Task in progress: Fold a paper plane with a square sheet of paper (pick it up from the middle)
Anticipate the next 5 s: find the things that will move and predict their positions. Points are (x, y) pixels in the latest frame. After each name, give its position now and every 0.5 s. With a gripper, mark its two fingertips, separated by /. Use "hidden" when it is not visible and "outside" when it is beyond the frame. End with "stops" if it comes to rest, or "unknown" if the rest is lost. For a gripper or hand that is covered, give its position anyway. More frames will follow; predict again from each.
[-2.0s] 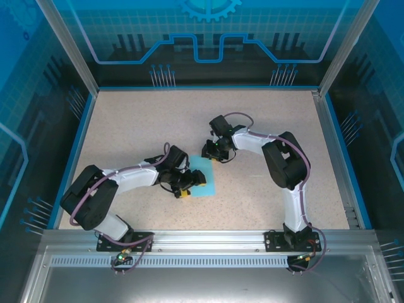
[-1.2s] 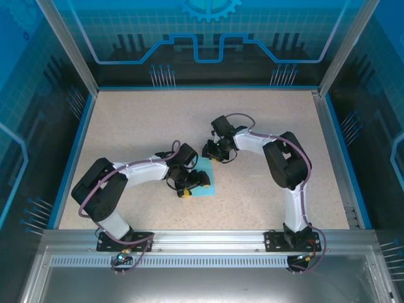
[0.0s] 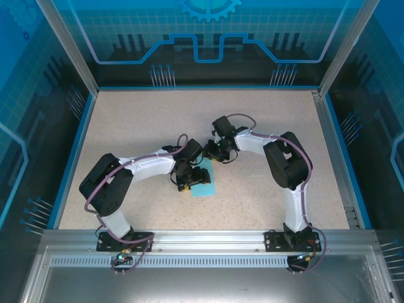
robot's left gripper: (190, 189)/(206, 184) (190, 189)/(205, 186) (193, 189)/(204, 186) (193, 188)/(204, 185) (192, 191)/(205, 188) (191, 192)/(203, 189) (193, 190)/(203, 189) (195, 189)/(205, 187) (198, 187)/(205, 186) (187, 179)/(196, 176) (168, 183)/(177, 177)
robot's right gripper: (205, 158)/(210, 160) (205, 158)/(210, 160) (205, 158)/(210, 160) (205, 158)/(210, 160) (205, 158)/(211, 160) (206, 159)/(211, 160) (206, 158)/(211, 160) (206, 158)/(211, 160) (206, 157)/(210, 159) (207, 162)/(215, 162) (196, 179)/(209, 173)

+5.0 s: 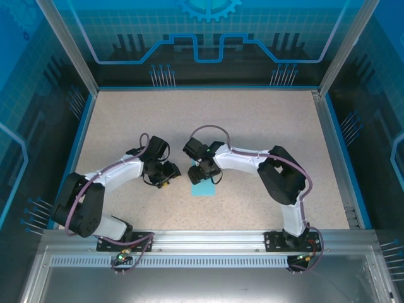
robot's left gripper: (168, 183)/(177, 177) (169, 183)/(178, 176) (174, 181)/(182, 175) (186, 190)/(196, 185) (187, 190)/(197, 185) (188, 191)/(198, 187) (188, 192)/(199, 187) (189, 192)/(200, 187) (190, 191)/(201, 187) (194, 186)/(203, 182) (195, 185)/(200, 183)
robot's right gripper: (196, 179)/(209, 173) (198, 180)/(211, 174) (203, 177)/(211, 174) (205, 176)/(212, 175) (205, 175)/(212, 176) stops

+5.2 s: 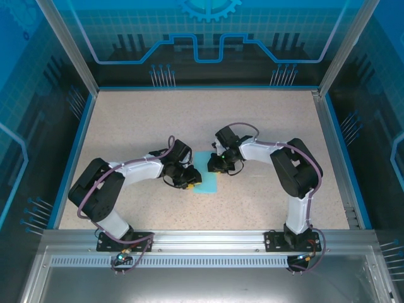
robot's left gripper: (195, 185)/(200, 183) (200, 181)/(205, 178) (202, 177)/(211, 173) (204, 176)/(211, 173) (204, 176)/(209, 173) (204, 175)/(209, 172) (206, 174)/(210, 171) (206, 177)/(210, 174) stops
robot's right gripper: (210, 171)/(213, 171) (210, 171)/(212, 171) (210, 171)/(214, 172) (220, 173)/(225, 175) (212, 170)/(215, 171) (214, 172)/(214, 172) stops

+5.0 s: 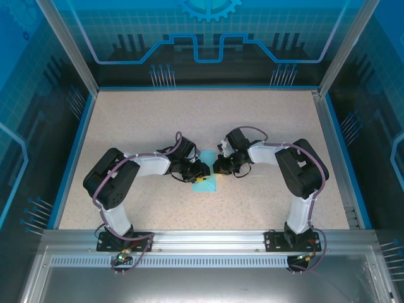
robot's right gripper: (214, 173)/(214, 173) (214, 172)/(214, 172) (214, 172)/(214, 172) (213, 171)/(215, 171) (215, 174)/(216, 174) (212, 182)/(216, 182) (214, 184)/(215, 184) (214, 184)/(215, 184) (215, 184)/(216, 184) (214, 176)/(218, 176) (208, 184)/(209, 183)

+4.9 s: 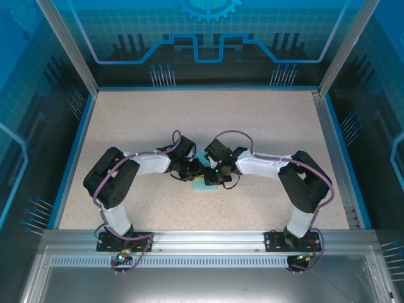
robot's left gripper: (201, 176)/(204, 175) (201, 176)/(204, 175) (201, 176)/(204, 175) (201, 176)/(203, 175) (201, 176)/(203, 175) (201, 176)/(204, 175) (202, 175)/(205, 173) (202, 175)/(204, 174) (205, 172)/(208, 171) (209, 179)/(211, 177) (207, 180)/(208, 179)
robot's right gripper: (207, 183)/(209, 183) (211, 185)/(212, 185) (213, 185)/(215, 185) (215, 186)/(216, 186) (216, 184)/(217, 184) (215, 184)/(216, 184) (217, 183)/(218, 183) (214, 185)/(215, 185) stops

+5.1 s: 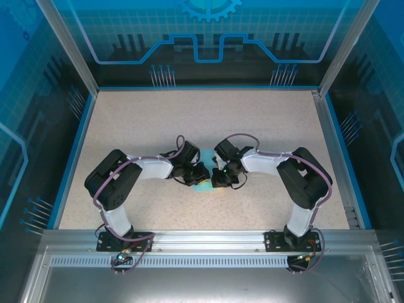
robot's left gripper: (206, 180)/(208, 179) (200, 175)/(201, 174) (190, 167)/(192, 166) (203, 171)/(205, 170) (200, 173)/(201, 173) (198, 173)/(199, 173) (198, 174)/(199, 173) (198, 174)/(199, 173) (198, 174)/(199, 173) (198, 174)/(199, 173) (198, 172)/(203, 169)
robot's right gripper: (215, 187)/(216, 187) (215, 187)/(217, 187) (216, 188)/(217, 188) (216, 188)/(217, 188) (216, 187)/(216, 187) (214, 183)/(215, 183) (203, 177)/(204, 177) (205, 179)/(206, 179) (207, 181)/(207, 181) (214, 187)/(215, 187) (220, 182)/(225, 182)

